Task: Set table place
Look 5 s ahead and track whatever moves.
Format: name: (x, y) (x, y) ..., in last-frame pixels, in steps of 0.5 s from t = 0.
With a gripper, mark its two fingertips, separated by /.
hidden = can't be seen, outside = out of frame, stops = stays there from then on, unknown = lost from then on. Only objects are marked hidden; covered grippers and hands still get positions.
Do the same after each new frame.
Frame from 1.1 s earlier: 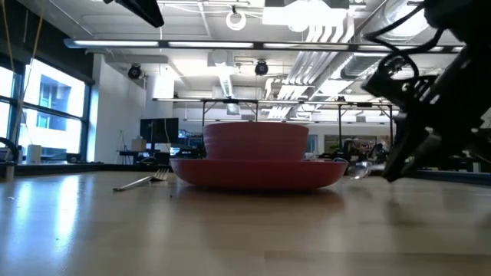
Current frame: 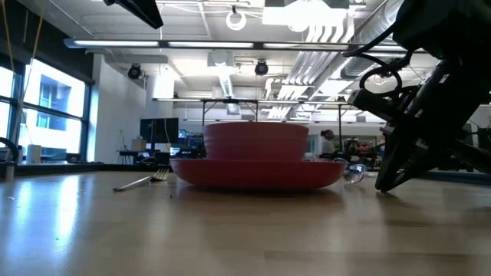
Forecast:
metal spoon: (371, 174) (343, 99) (316, 50) (290, 106) (288, 127) (292, 133) stops
robot's left gripper: (158, 28)/(161, 26) (157, 29)/(160, 27) (158, 28)/(160, 27) (157, 29)/(160, 27) (157, 29)/(160, 27) (156, 29)/(159, 28) (142, 42)/(142, 42) (149, 72)/(149, 72) (129, 94)/(129, 94) stops
robot's right gripper: (382, 201)/(382, 201) (376, 109)/(376, 109) (350, 30)/(350, 30) (335, 93)/(335, 93) (326, 115)/(326, 115) (322, 115)/(325, 120) (344, 35)/(344, 35) (380, 23)/(380, 23) (391, 53)/(391, 53) (383, 83)/(383, 83) (382, 88)/(382, 88)

